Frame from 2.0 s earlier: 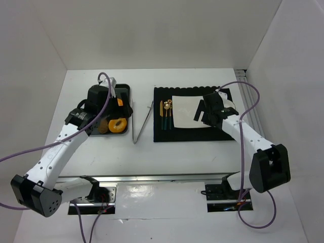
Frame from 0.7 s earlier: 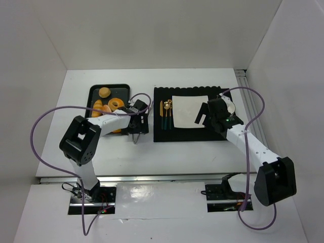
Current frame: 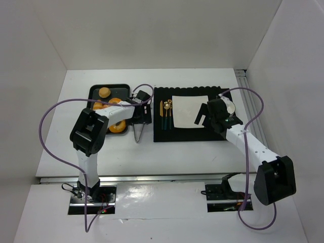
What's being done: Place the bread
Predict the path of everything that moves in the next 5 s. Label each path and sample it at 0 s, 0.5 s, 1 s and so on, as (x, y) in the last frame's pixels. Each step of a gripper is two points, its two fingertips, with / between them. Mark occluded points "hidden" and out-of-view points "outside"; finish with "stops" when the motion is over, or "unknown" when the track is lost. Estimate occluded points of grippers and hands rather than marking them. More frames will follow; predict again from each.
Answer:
metal tongs: (140, 120) (140, 120) hidden (93, 109) (95, 110) (97, 113) (100, 115) (95, 107) (149, 101) (182, 107) (183, 106)
small oval bread roll: (107, 111) (107, 111) (107, 111) (107, 111) (107, 111) (107, 111) (108, 111) (104, 99) (167, 95) (200, 105) (200, 106)
robot's left gripper: (132, 124)/(147, 123) (137, 124)/(143, 124) (129, 101)/(132, 101) (91, 110)/(98, 108) (91, 114)/(100, 110) (96, 121)/(104, 117) (97, 120)/(105, 115) (95, 111)/(97, 110) (150, 103)/(152, 102) (185, 109)/(187, 109) (178, 111)/(185, 111)
robot's right gripper: (197, 121)/(213, 127) (197, 121)/(213, 126) (193, 119)/(209, 125) (191, 118)/(207, 123) (191, 119)/(207, 123) (191, 119)/(207, 123) (191, 119)/(207, 123) (192, 119)/(208, 123) (204, 103)/(221, 110) (215, 107)/(234, 115) (215, 108)/(234, 116)

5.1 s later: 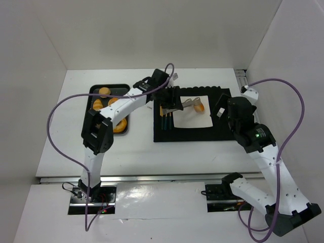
metal tongs: (182, 106) (140, 95) (105, 109) (105, 112) (101, 107) (123, 103) (157, 104) (167, 104) (147, 98) (109, 99) (94, 112)
golden bagel: (116, 105) (116, 105) (116, 105) (115, 106) (115, 100) (142, 99) (178, 103) (187, 106) stops
robot's left gripper: (176, 109)/(183, 109) (125, 95)/(133, 93) (100, 115)/(108, 110) (104, 117)/(109, 113) (100, 109)/(103, 107) (109, 102)/(112, 101) (159, 111)/(161, 111) (165, 108)/(171, 107) (153, 101)/(161, 100) (91, 113)/(99, 109) (88, 118)/(98, 113)
robot's right gripper: (215, 108)/(234, 116) (211, 111)/(230, 118) (206, 110)/(224, 116) (205, 112)/(223, 118) (205, 112)/(223, 118) (205, 113)/(223, 119) (207, 112)/(225, 119) (208, 113)/(226, 119) (207, 113)/(225, 119) (204, 116)/(222, 122) (204, 116)/(221, 122)

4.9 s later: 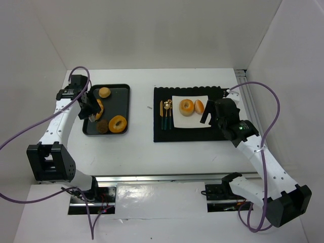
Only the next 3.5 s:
metal tongs: (93, 109) (94, 113) (114, 113) (167, 119) (174, 121) (175, 122) (153, 115) (141, 114)
striped croissant: (97, 109) (98, 107) (121, 107) (185, 113) (189, 117) stops
robot's left gripper: (88, 117)/(98, 112) (93, 121)/(98, 118) (102, 106)/(107, 104) (162, 120)/(166, 123) (171, 122)/(177, 127) (168, 119)/(176, 127) (137, 107)/(147, 109) (132, 121)/(147, 120)
robot's right gripper: (204, 116)/(222, 122) (203, 117)/(221, 122) (203, 117)/(221, 122) (213, 111)/(231, 119) (215, 109)/(232, 117) (214, 109)/(232, 117) (211, 111)/(228, 118) (206, 114)/(223, 121)

